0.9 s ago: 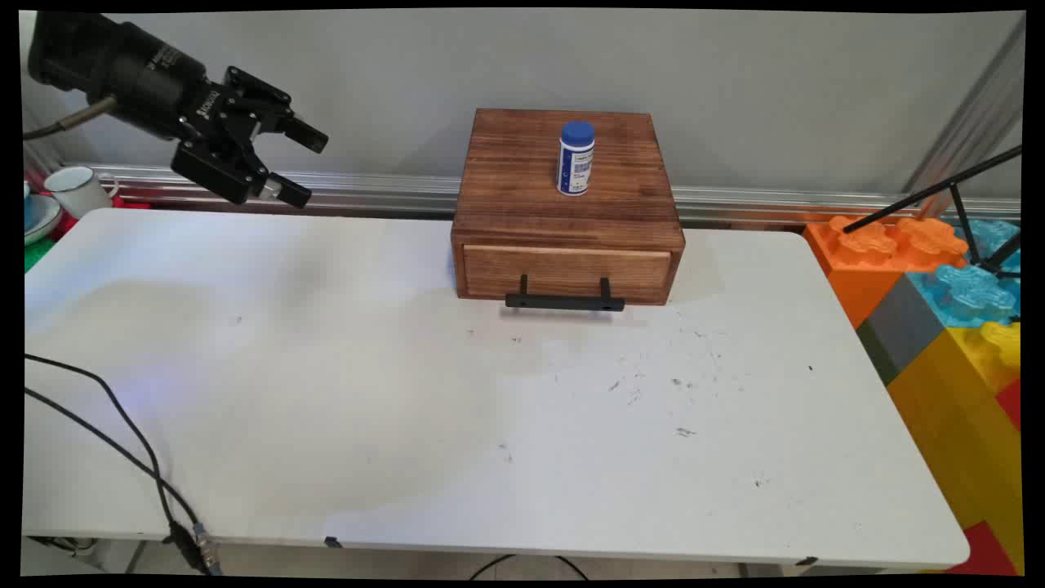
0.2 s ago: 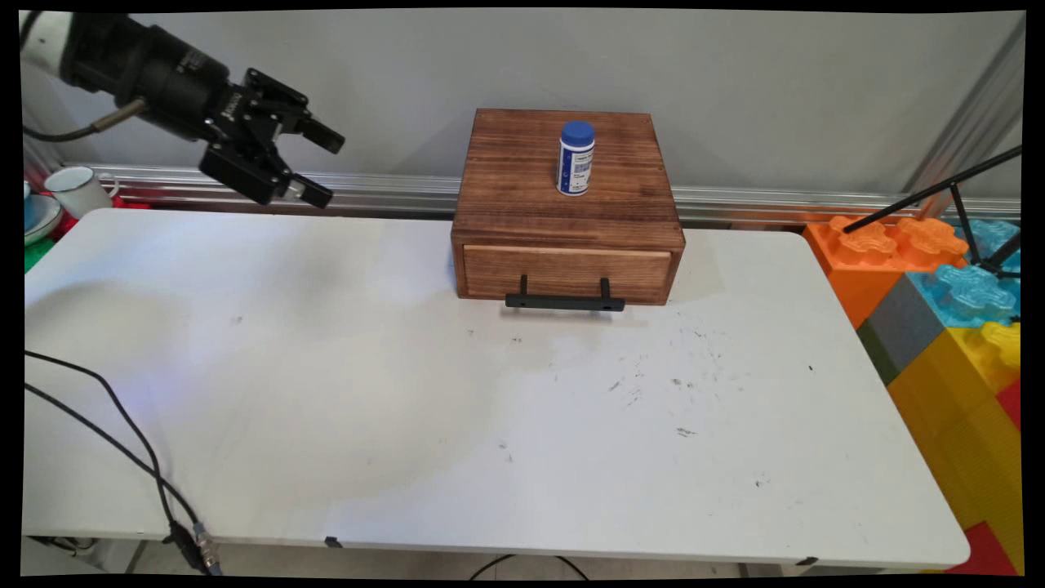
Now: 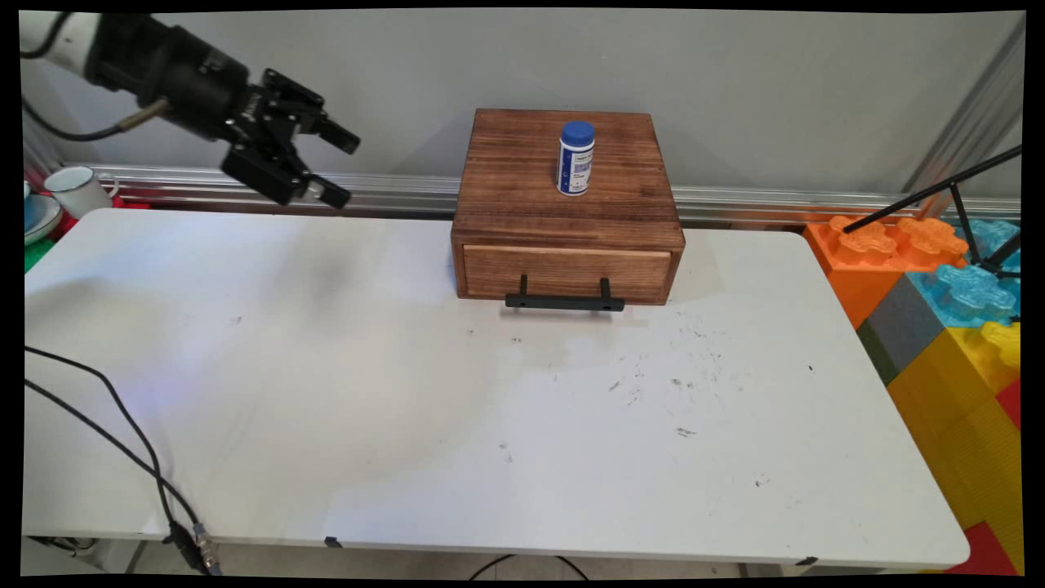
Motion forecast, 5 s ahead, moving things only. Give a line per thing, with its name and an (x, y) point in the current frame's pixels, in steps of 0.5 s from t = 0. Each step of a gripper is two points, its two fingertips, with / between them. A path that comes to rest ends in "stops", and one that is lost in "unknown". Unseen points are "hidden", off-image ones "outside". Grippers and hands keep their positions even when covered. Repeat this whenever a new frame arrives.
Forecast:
wooden drawer with black handle: (565, 214) (565, 214) (565, 214) (565, 214) (565, 214) (565, 214) (565, 214) (565, 214) (565, 220) (565, 230) (567, 246)
black robot gripper: (356, 145)/(346, 201) (421, 154)/(420, 208) (483, 185)/(490, 240) (514, 220)/(518, 274) (544, 255)/(547, 309) (553, 270)/(557, 323) (561, 286)/(567, 337) (566, 297)/(573, 349) (565, 307)/(572, 363) (562, 319)/(568, 379) (556, 339)/(564, 400)

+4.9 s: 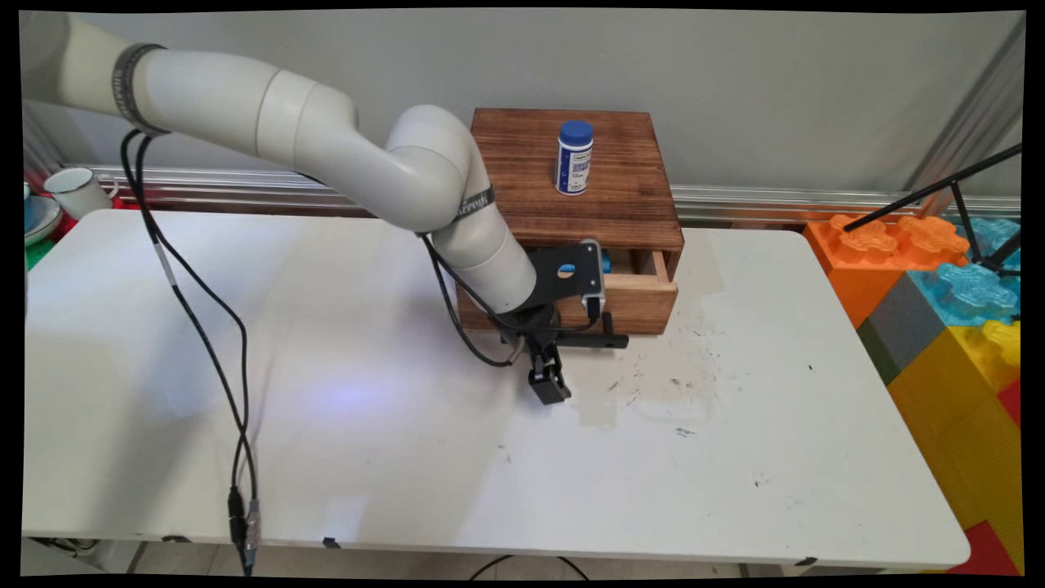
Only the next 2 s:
wooden drawer with black handle: (567, 243) (567, 265) (568, 287) (569, 310) (571, 332)
small blue box: (570, 260) (571, 284) (572, 306) (573, 331) (574, 354)
green and yellow snack packet: hidden (549, 253) (549, 271) (549, 291) (549, 310)
black robot gripper: (557, 335)/(565, 395) (552, 365)/(559, 429) (546, 394)/(551, 460) (540, 425)/(545, 496) (540, 454)/(545, 532)

